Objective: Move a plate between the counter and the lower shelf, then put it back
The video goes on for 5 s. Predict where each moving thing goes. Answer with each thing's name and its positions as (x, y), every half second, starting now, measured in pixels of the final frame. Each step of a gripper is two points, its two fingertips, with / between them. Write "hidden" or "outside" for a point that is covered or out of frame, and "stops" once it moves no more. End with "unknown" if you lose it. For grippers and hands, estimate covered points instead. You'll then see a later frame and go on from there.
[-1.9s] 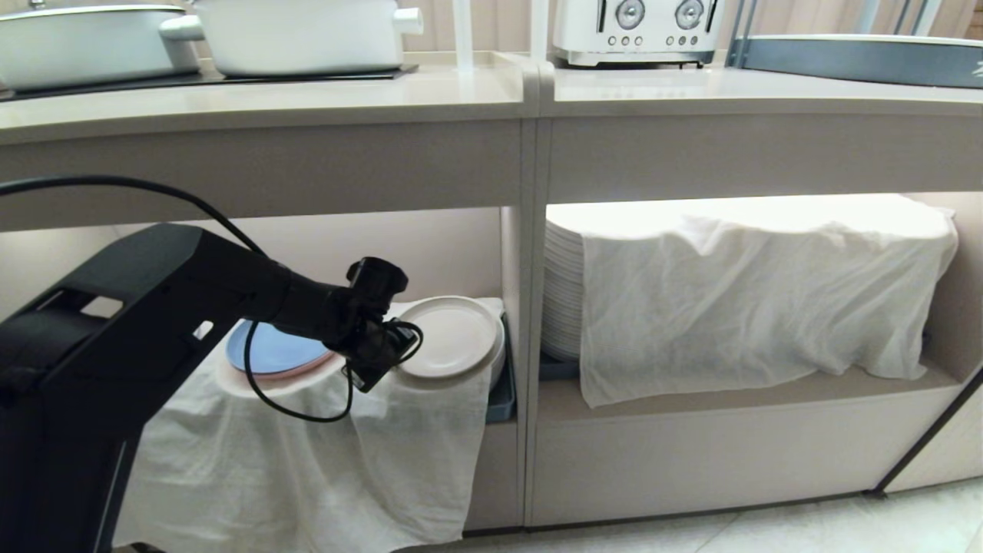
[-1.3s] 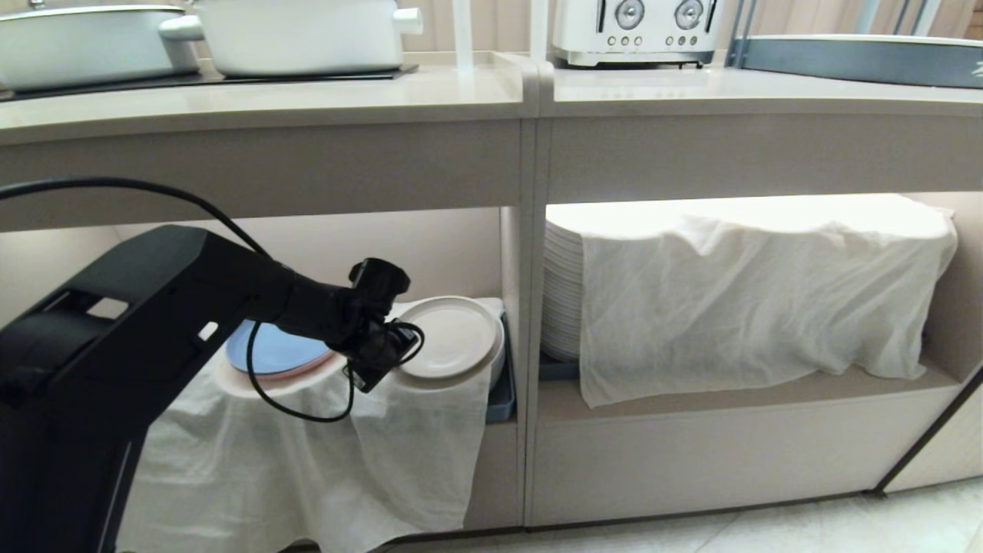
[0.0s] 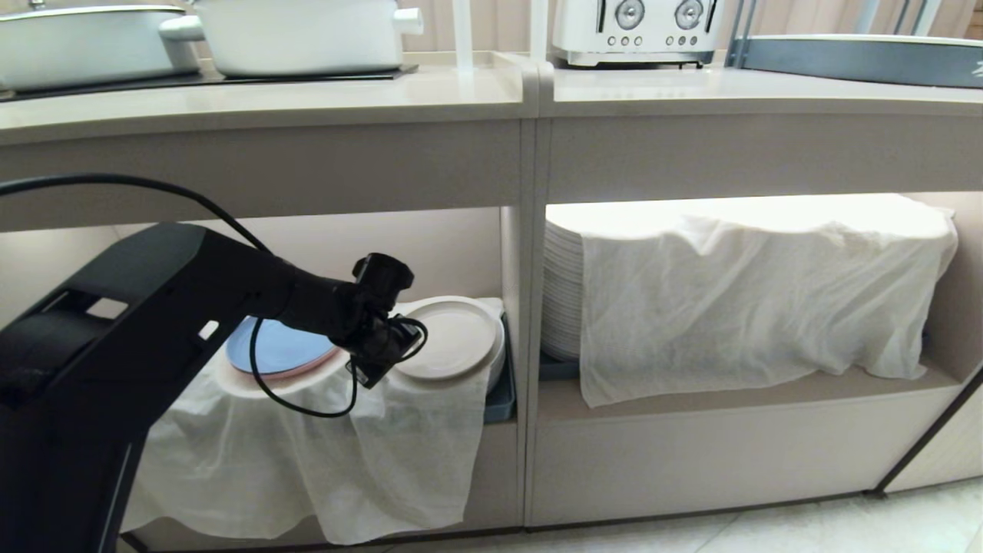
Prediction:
robot's left gripper: (383, 379)/(413, 348) (374, 386)/(414, 346) (365, 393)/(410, 349) (356, 403)/(405, 357) (349, 411)/(394, 370) (360, 405)/(362, 404) (339, 449)/(341, 448) (297, 486)/(300, 484) (234, 504)/(237, 502) (152, 514)/(156, 512) (86, 526)/(90, 525)

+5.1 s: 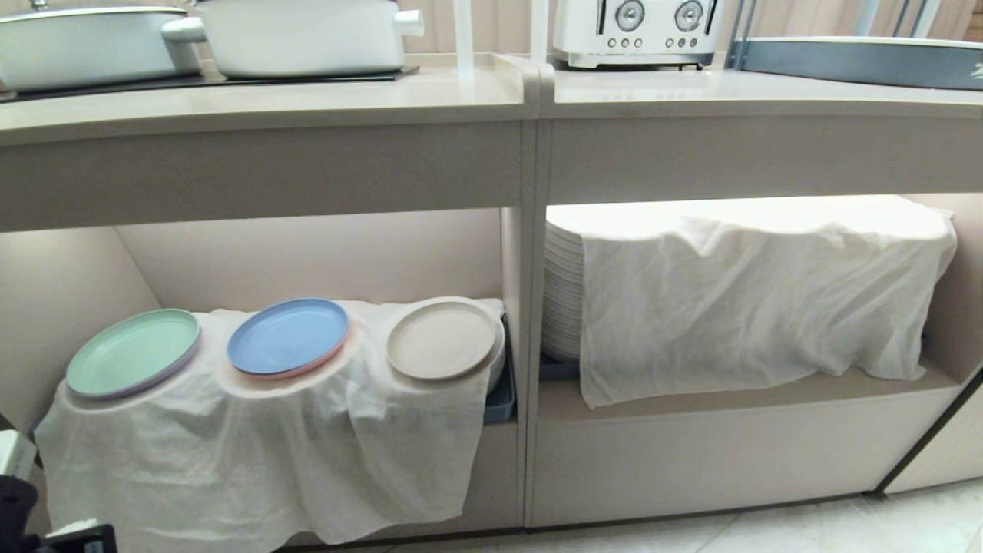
robot's left gripper: (78, 535)/(82, 534) (87, 548)/(91, 548) outside outside outside outside outside outside outside outside outside

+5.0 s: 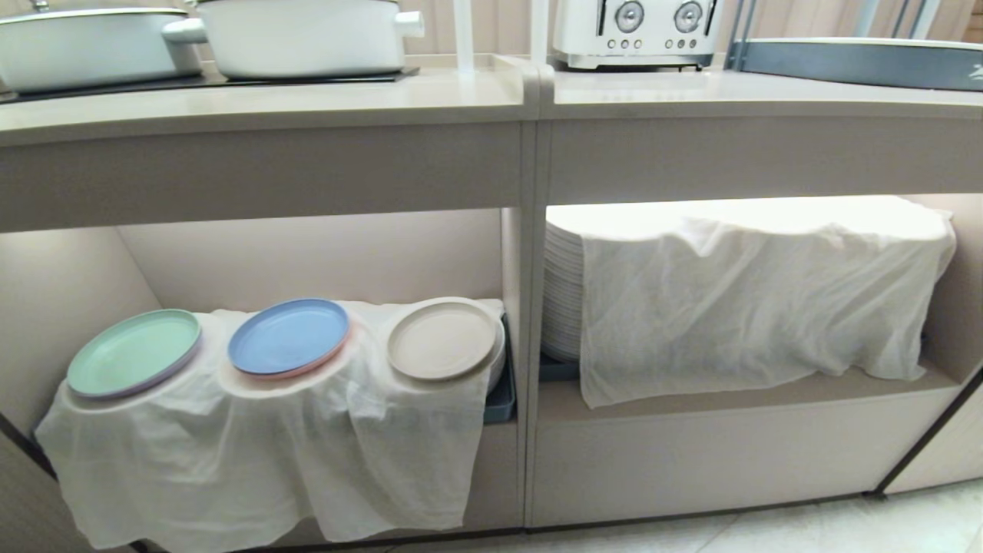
robot's left gripper: outside outside (204, 476)/(206, 477) (292, 431)/(293, 431) (346, 407)/(347, 407) (371, 379)/(373, 379) (362, 375)/(364, 375) (385, 367)/(386, 366) (391, 364)/(397, 361) (378, 375)/(414, 357) (376, 377)/(423, 351)

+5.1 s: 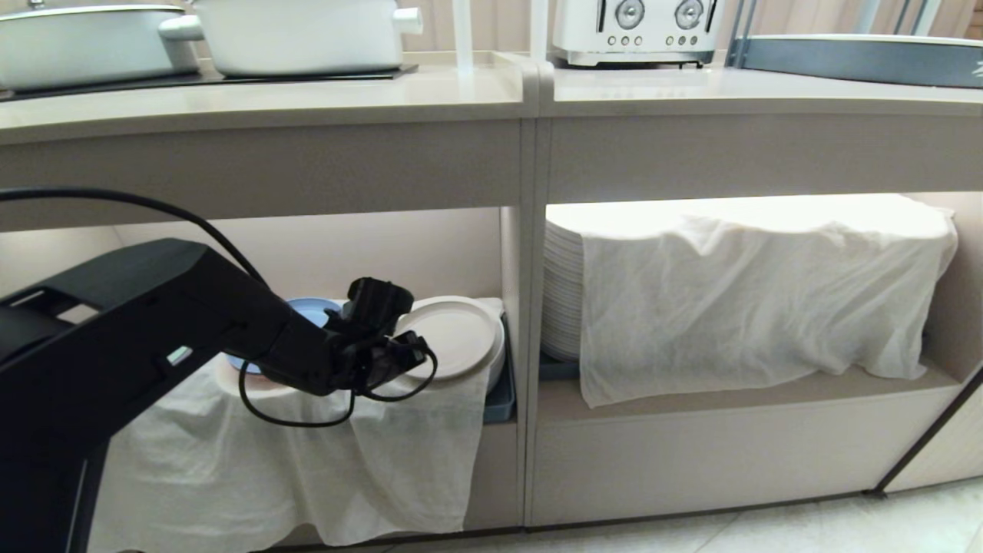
robot's left gripper: (377, 376)/(426, 350) (382, 373)/(432, 346) (391, 375)/(441, 345) (398, 378)/(448, 347) (399, 379)/(447, 349) (413, 372)/(430, 361) (418, 366)/(423, 363) (415, 360)/(419, 357) (404, 372)/(409, 369) (392, 381)/(397, 378) (390, 375)/(393, 372)

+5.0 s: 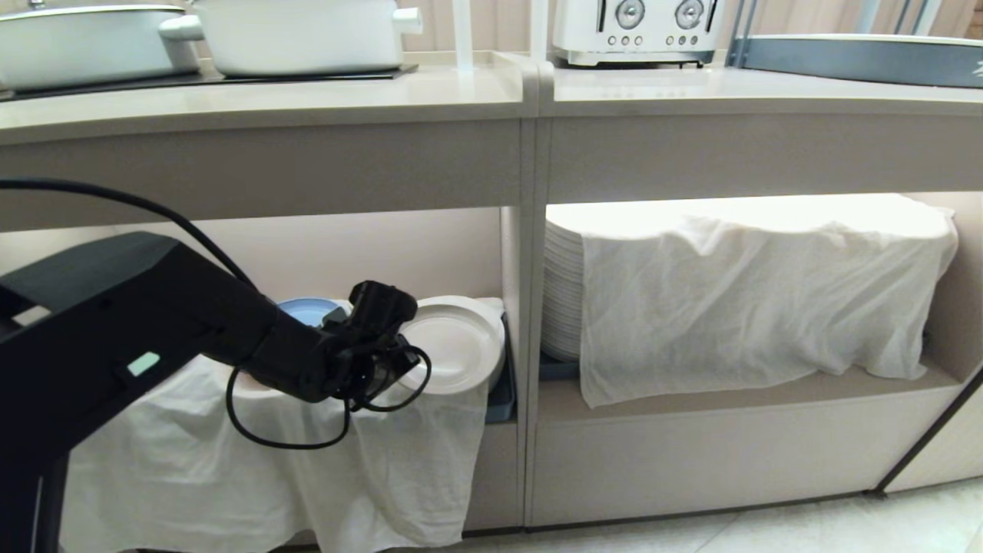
beige plate: (438, 349) (427, 360) (408, 376) (392, 398) (369, 432) (345, 470) (306, 498) (291, 495) stops
robot's left gripper: (390, 375)/(393, 372) (374, 386)/(377, 383) (349, 407)/(353, 404) (328, 432)/(332, 428) (304, 473)/(308, 469) (264, 528)/(269, 523) (218, 541)/(223, 537) (201, 545)/(206, 541) stops

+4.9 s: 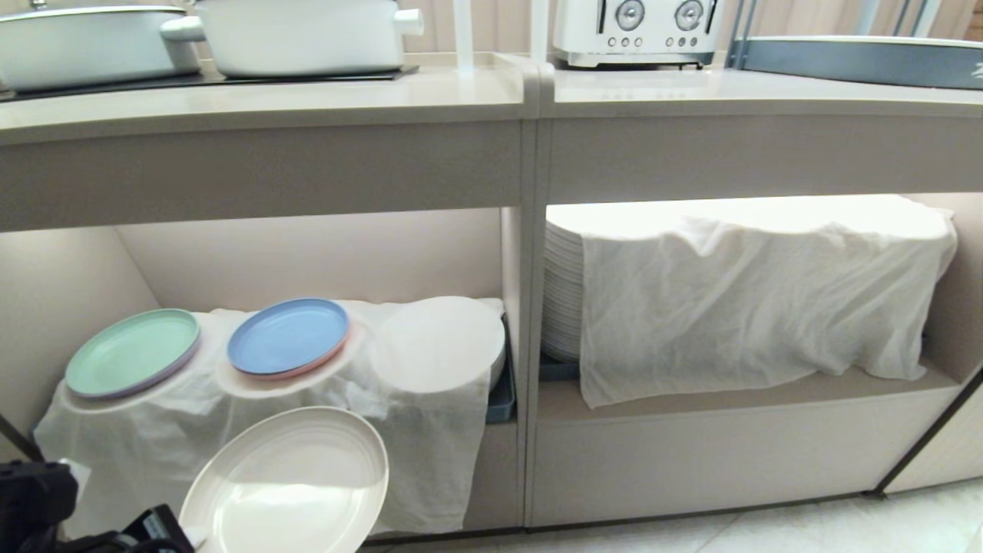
beige plate: (284, 492) (287, 488) (289, 487) (289, 492) (306, 498) (323, 508) (330, 539) (327, 527) (326, 524) (326, 521) (326, 513)
robot's left gripper: (197, 542)/(202, 538) (200, 541)/(205, 536) (199, 541)/(204, 536) (200, 539)/(205, 535) (218, 542)/(223, 538) (236, 546)/(241, 542) outside outside outside outside outside/(239, 551)

